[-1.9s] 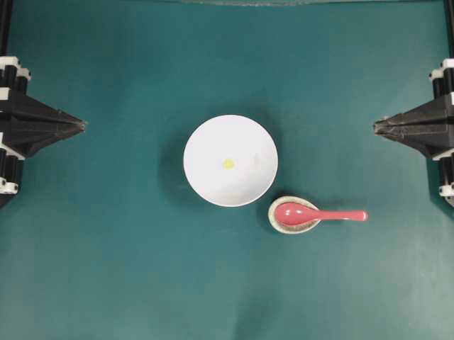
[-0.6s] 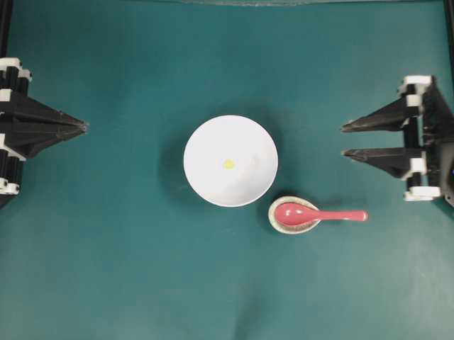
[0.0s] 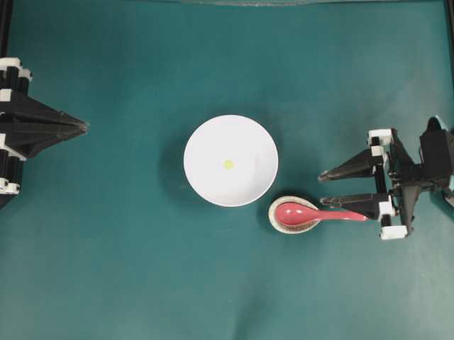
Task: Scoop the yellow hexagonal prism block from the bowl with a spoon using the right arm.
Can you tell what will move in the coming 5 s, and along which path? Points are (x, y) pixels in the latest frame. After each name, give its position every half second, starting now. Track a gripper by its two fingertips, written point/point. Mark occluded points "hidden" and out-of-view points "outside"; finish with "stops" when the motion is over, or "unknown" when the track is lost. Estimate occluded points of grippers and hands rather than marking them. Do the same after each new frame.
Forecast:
red spoon: (316, 215) (316, 215) (316, 215) (316, 215) (316, 215) (315, 217) (314, 204) (311, 190) (290, 165) (270, 161) (265, 158)
robot's right gripper: (329, 212)/(324, 171) (329, 230)/(327, 190) (331, 231)/(330, 193) (331, 234)/(330, 197) (331, 235)/(330, 198) (329, 230)/(328, 206) (335, 225)/(333, 200) (325, 204)/(324, 177) (305, 177)/(304, 152) (276, 168)/(274, 144) (273, 167)/(271, 144)

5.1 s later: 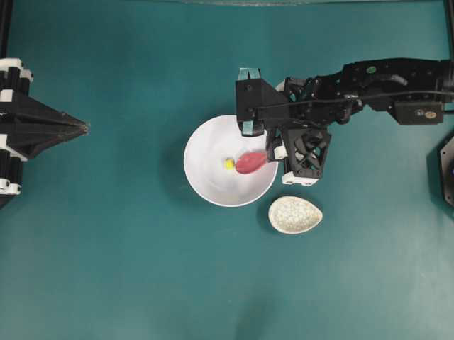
red spoon: (265, 157) (249, 161) (236, 153) (238, 150) (258, 160) (267, 168) (264, 166) (256, 162) (246, 158) (234, 152) (228, 149)
yellow hexagonal prism block: (228, 164) (216, 162) (207, 146) (224, 158) (239, 172) (239, 172) (236, 171) (227, 167) (217, 162) (204, 156) (198, 152)
robot's right gripper: (270, 166)/(269, 143) (254, 169)/(252, 146) (241, 162)/(240, 138) (241, 159)/(240, 134) (269, 171)/(269, 147) (275, 179)/(275, 155) (275, 171)/(276, 148) (270, 172)/(271, 149) (246, 164)/(247, 141) (234, 158)/(235, 134) (230, 157)/(231, 133)

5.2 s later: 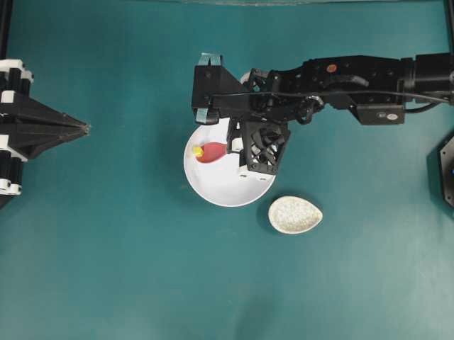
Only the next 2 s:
red spoon: (227, 149) (228, 145) (228, 132) (243, 130) (257, 128)
yellow hexagonal prism block: (198, 151) (195, 147) (198, 131) (215, 129) (230, 127)
robot's right gripper: (228, 156)/(230, 132) (228, 154)/(230, 129) (242, 145)/(243, 116) (262, 143)/(262, 112) (270, 145)/(271, 115)

